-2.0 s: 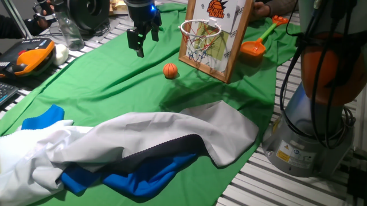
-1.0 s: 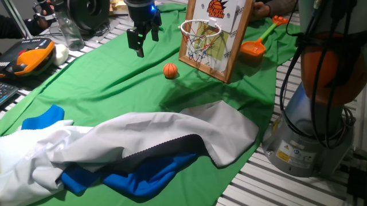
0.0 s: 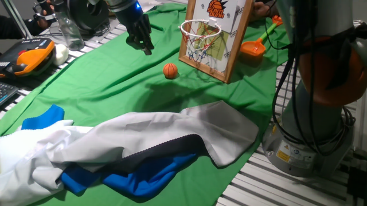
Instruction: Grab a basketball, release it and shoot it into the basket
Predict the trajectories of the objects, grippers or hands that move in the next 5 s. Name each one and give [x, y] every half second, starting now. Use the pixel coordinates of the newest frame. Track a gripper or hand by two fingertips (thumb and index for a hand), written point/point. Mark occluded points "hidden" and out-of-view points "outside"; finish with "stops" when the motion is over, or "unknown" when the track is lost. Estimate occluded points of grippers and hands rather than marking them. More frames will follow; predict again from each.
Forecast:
human hand on the left: [44, 12]/[53, 7] [44, 12]/[53, 7] [44, 12]/[53, 7] [44, 12]/[53, 7] [42, 11]/[52, 6] [31, 6]/[39, 7] [24, 2]/[34, 2] [25, 2]/[35, 1] [30, 4]/[39, 5] [31, 4]/[40, 5] [27, 2]/[36, 2]
gripper: [149, 54]/[152, 48] [151, 51]/[151, 51] [151, 51]/[151, 51] [151, 51]/[151, 51] [151, 51]/[151, 51] [151, 51]/[151, 51] [151, 50]/[151, 50] [152, 55]/[153, 50] [156, 63]/[160, 50] [158, 66]/[163, 51] [158, 66]/[163, 51]

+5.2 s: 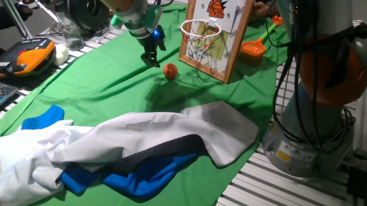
small orange basketball: [170, 71] [170, 71] [170, 71] [170, 70] [168, 68] [167, 65] [166, 59] [166, 50] [166, 41] [166, 38] [166, 37]
human hand on the left: [24, 1]/[34, 1] [25, 1]/[34, 2] [29, 3]/[37, 6] [30, 4]/[39, 7] [27, 3]/[37, 5] [24, 1]/[35, 3] [22, 1]/[33, 2] outside outside outside [22, 6]/[27, 6]
gripper: [158, 66]/[164, 51] [161, 66]/[166, 52] [164, 70]/[169, 56] [167, 74]/[172, 61] [168, 74]/[171, 64] [165, 70]/[168, 61] [162, 62]/[165, 54] [161, 51]/[165, 42] [162, 42]/[165, 33] stops

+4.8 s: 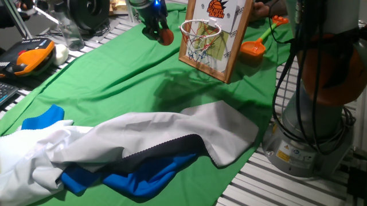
small orange basketball: [166, 37] [166, 37] [170, 25] [174, 19] [180, 16] [182, 15] [182, 15] [190, 14] [193, 18] [193, 20] [172, 42]
gripper: [162, 41]/[166, 31] [162, 41]/[167, 30] [165, 28]/[170, 17] [173, 22]/[177, 11] [180, 19]/[183, 9] [180, 19]/[183, 9] [179, 19]/[184, 9] [187, 18]/[191, 8] [191, 22]/[194, 13] [190, 24]/[195, 13] [189, 25]/[196, 11]

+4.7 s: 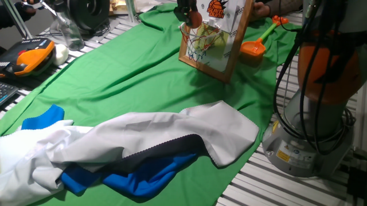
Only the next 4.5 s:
small orange basketball: [193, 20] [157, 57] [121, 93] [85, 130] stops
human hand on the left: [24, 1]/[33, 1] [23, 2]/[31, 2] [22, 2]/[29, 4] [21, 2]/[26, 5] outside outside outside outside outside [19, 2]/[26, 2]
gripper: [190, 24]/[195, 13] [189, 25]/[196, 10] [185, 29]/[189, 21] [183, 31]/[184, 30] [185, 28]/[185, 28] [186, 28]/[186, 28] [186, 28]/[186, 28] [183, 29]/[183, 29] [176, 41]/[176, 41] [174, 61]/[174, 61]

